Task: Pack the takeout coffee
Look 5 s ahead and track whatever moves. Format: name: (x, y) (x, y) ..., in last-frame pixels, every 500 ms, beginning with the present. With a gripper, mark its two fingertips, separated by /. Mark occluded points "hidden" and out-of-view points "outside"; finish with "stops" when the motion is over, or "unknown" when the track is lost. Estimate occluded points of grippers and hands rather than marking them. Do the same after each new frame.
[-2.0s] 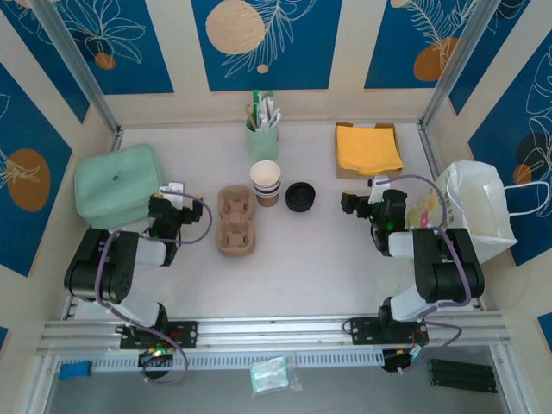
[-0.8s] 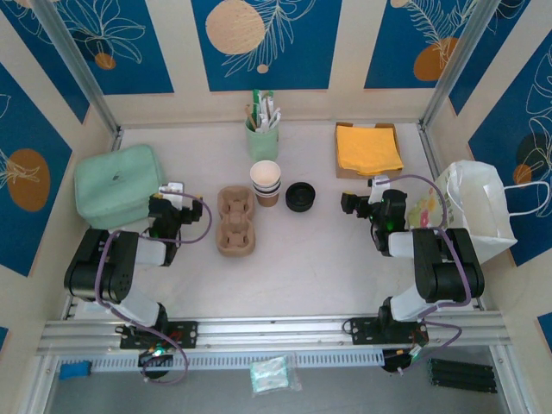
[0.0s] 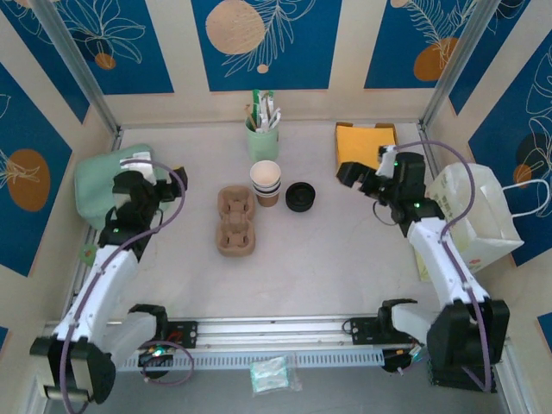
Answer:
brown pulp cup carrier: (235, 221) (235, 221) (235, 221) (230, 211) (217, 188) (214, 183) stops
robot's left gripper: (143, 174)/(176, 169) (157, 200)/(187, 193) (161, 203)/(191, 196) (158, 205)/(188, 197) (155, 210)/(184, 200) (153, 204)/(182, 194) (174, 202)/(201, 195) (209, 215)/(239, 213) stops
robot's right gripper: (341, 169)/(365, 178) (268, 258)/(293, 247) (234, 288)/(262, 274) (230, 258)/(251, 250) (209, 220)/(229, 212) (213, 202)/(236, 191) (284, 163)/(308, 162) (273, 165)/(287, 165) (276, 172)/(286, 171) (277, 172)/(284, 171) (280, 170)/(281, 170)

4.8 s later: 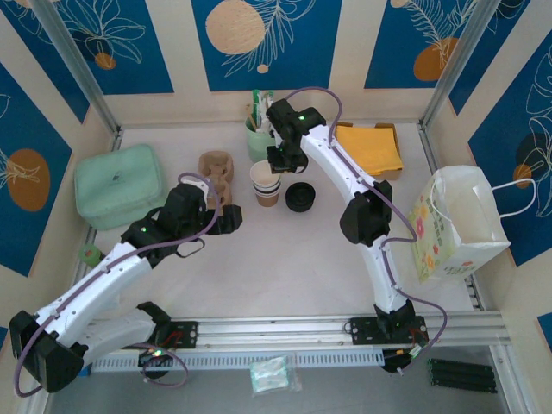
black paper cup: (266, 179) (266, 177) (268, 158) (276, 200) (283, 236) (282, 244) stops
robot's left gripper: (207, 214)/(237, 213) (207, 214)/(237, 213) (208, 213)/(238, 212) (208, 214)/(238, 213) (214, 231)/(244, 230) (221, 236)/(251, 236) (223, 236)/(252, 235) (225, 231)/(255, 231) (228, 228)/(257, 228) (231, 227)/(261, 227) (233, 226)/(263, 226)
robot's right gripper: (278, 172)/(282, 171) (281, 167)/(281, 167) (286, 151)/(286, 151) (299, 169)/(299, 169) (302, 231)/(302, 231) (298, 237)/(299, 236) (296, 239)/(303, 238) (309, 215)/(326, 216) (320, 195)/(334, 198) (312, 192)/(323, 195) (312, 192)/(321, 195)

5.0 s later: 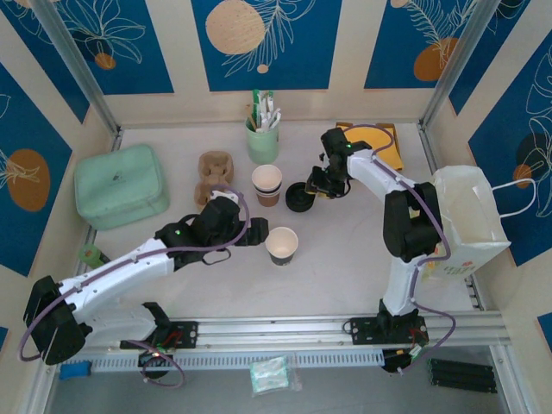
black plastic lid: (300, 195) (300, 194) (299, 194) (299, 194) (301, 195) (304, 196) (306, 192) (309, 182) (309, 179) (296, 184) (288, 175)
robot's left gripper: (233, 226)/(263, 226) (234, 226)/(264, 226) (234, 225)/(264, 226) (234, 225)/(264, 225) (234, 225)/(264, 225) (234, 225)/(263, 225) (234, 225)/(263, 225) (234, 225)/(263, 225) (238, 219)/(266, 216) (246, 202)/(270, 194) (252, 179)/(264, 163)
robot's right gripper: (312, 192)/(321, 195) (315, 190)/(315, 190) (305, 192)/(311, 193) (290, 199)/(301, 198) (287, 199)/(297, 197) (295, 197)/(296, 197) (297, 194)/(297, 194) (300, 185)/(300, 185) (298, 180)/(299, 180) (290, 181)/(290, 181) (285, 173)/(285, 173)

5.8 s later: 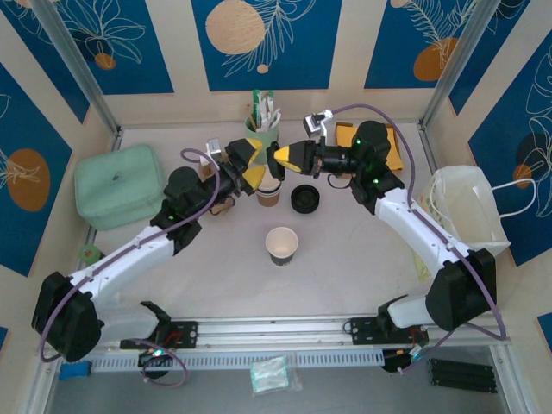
black plastic lid: (276, 161) (272, 158) (272, 158) (272, 158) (272, 157) (272, 157) (272, 161) (268, 172) (262, 195) (266, 218) (277, 229)
robot's left gripper: (263, 166)/(260, 144) (269, 163)/(262, 141) (274, 163)/(265, 141) (273, 161)/(264, 142) (273, 160)/(265, 143) (272, 158)/(266, 144) (271, 161)/(265, 147) (269, 171)/(264, 158) (250, 182)/(258, 174) (257, 217)/(274, 218) (271, 226)/(290, 231)
robot's right gripper: (276, 155)/(276, 155) (272, 151)/(272, 152) (272, 151)/(272, 151) (272, 150)/(272, 151) (272, 151)/(272, 151) (271, 151)/(271, 151) (271, 153)/(271, 154) (277, 154)/(277, 160) (288, 184)/(292, 189) (293, 224)/(302, 228) (304, 245)/(315, 247)

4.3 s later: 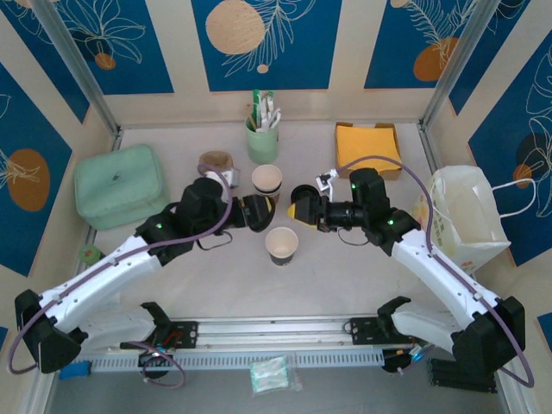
black plastic lid: (261, 214) (272, 224) (281, 233) (282, 236) (281, 238) (280, 238) stops
robot's left gripper: (252, 206)/(267, 203) (268, 224)/(287, 228) (273, 227)/(292, 234) (275, 230)/(293, 237) (278, 229)/(296, 237) (279, 230)/(298, 238) (274, 228)/(298, 238) (262, 211)/(292, 220) (222, 234)/(254, 237) (228, 233)/(259, 235) (231, 233)/(261, 235)
robot's right gripper: (289, 212)/(296, 216) (302, 239)/(313, 242) (305, 248)/(316, 251) (307, 246)/(318, 249) (308, 246)/(319, 249) (308, 245)/(319, 248) (308, 245)/(319, 248) (305, 244)/(316, 247) (293, 248)/(302, 249) (288, 245)/(294, 245) (287, 238)/(293, 238)

